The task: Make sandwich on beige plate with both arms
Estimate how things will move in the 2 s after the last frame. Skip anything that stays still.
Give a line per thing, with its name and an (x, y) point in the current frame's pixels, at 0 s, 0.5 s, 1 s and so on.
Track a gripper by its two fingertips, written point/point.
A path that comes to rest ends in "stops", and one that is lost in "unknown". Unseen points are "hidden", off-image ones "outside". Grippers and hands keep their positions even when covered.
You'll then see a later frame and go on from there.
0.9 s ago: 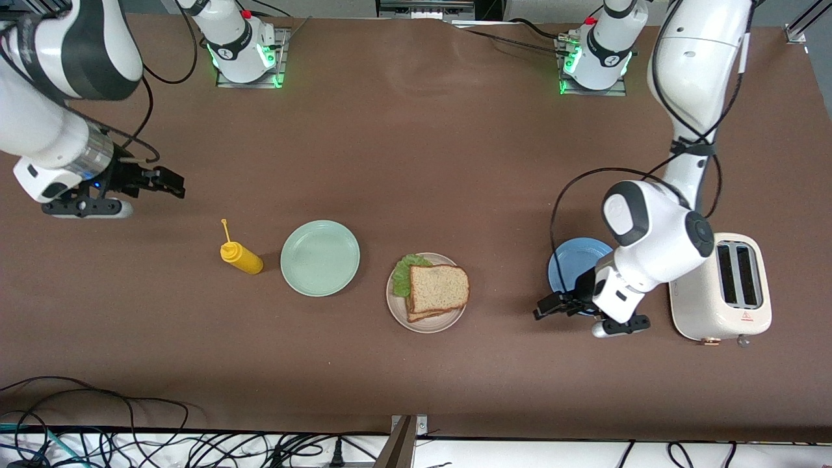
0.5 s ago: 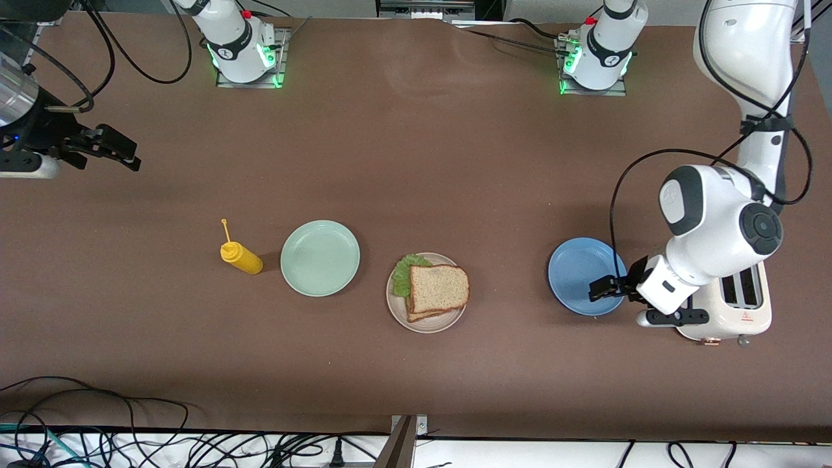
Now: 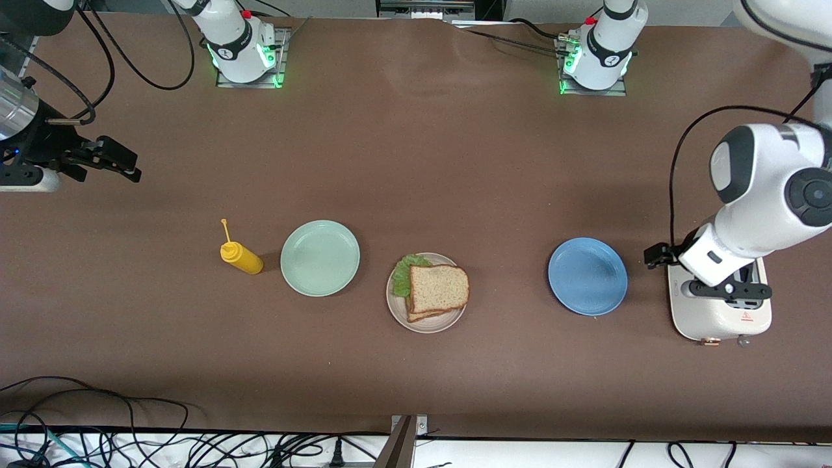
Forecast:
robot's left gripper: (649, 265)/(693, 267) (680, 229)/(729, 233) (693, 189)/(744, 194) (711, 152)/(765, 160) (712, 145)/(767, 154)

